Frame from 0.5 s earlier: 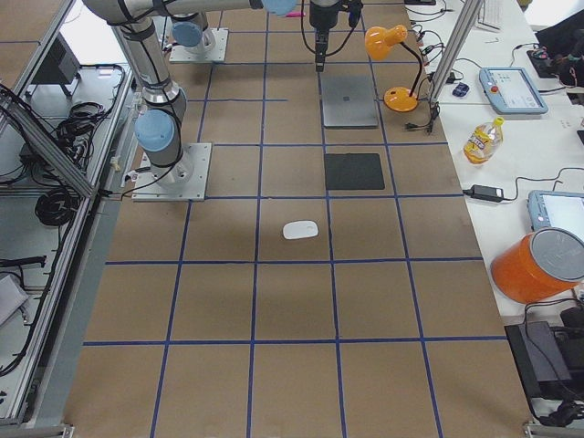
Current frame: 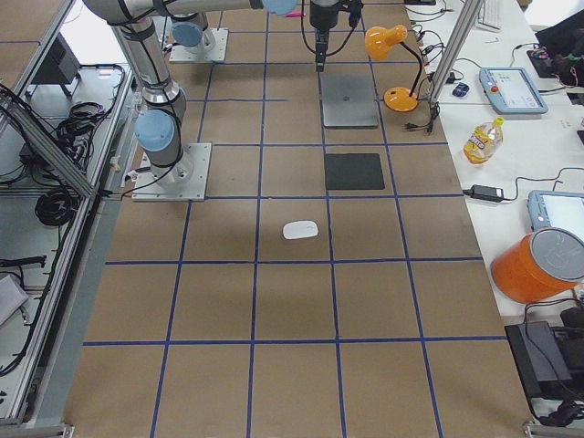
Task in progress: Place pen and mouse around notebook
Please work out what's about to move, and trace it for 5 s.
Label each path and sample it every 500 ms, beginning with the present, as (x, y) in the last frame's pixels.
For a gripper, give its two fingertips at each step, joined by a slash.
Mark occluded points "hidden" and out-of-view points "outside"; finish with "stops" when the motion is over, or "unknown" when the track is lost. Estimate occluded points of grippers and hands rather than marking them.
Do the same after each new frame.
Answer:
white computer mouse: (300, 230) (300, 230) (300, 230) (300, 230) (300, 230) (300, 230) (300, 230) (300, 230) (300, 230) (304, 229) (326, 205)
pink pen: (292, 14) (292, 14) (292, 14) hidden hidden hidden (292, 17) (291, 29) (290, 41) (289, 61) (293, 78)
robot's left gripper: outside outside outside (293, 6)/(294, 14) (293, 10)/(295, 19) (293, 16)/(293, 19) (293, 15)/(294, 17) (293, 19)/(294, 21) (291, 40)/(294, 42) (288, 66)/(292, 67) (292, 82)/(296, 83)
robot's right gripper: (322, 52)/(320, 71) (323, 53)/(321, 71) (324, 57)/(321, 75) (324, 88)/(318, 109) (316, 131)/(309, 154) (310, 171)/(308, 195) (302, 208)/(305, 233) (298, 219)/(302, 243) (298, 220)/(302, 242) (301, 223)/(304, 239) (331, 197)/(335, 212)

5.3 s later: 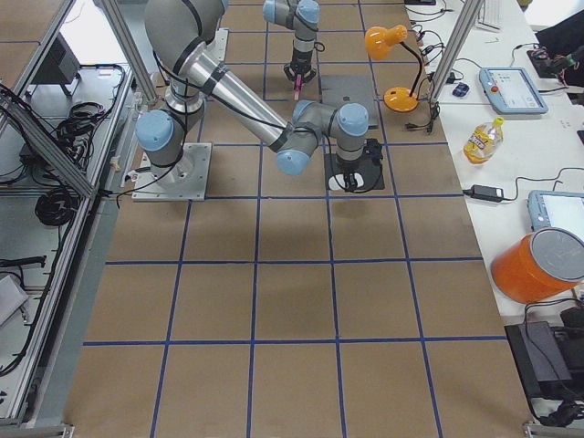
white computer mouse: (346, 182) (350, 177) (354, 172) stops
robot's left gripper: (296, 89)/(300, 89) (296, 94)/(299, 95) (295, 95)/(299, 95) (291, 97)/(297, 98) (293, 88)/(309, 92) (303, 54)/(319, 62) (301, 3)/(310, 13) outside outside outside outside
robot's right gripper: (344, 176)/(348, 190) (353, 164)/(355, 178) (355, 164)/(356, 179) (354, 148)/(356, 168) (348, 114)/(348, 133) (333, 81)/(331, 100) (321, 59)/(320, 77) (319, 54)/(319, 72) stops

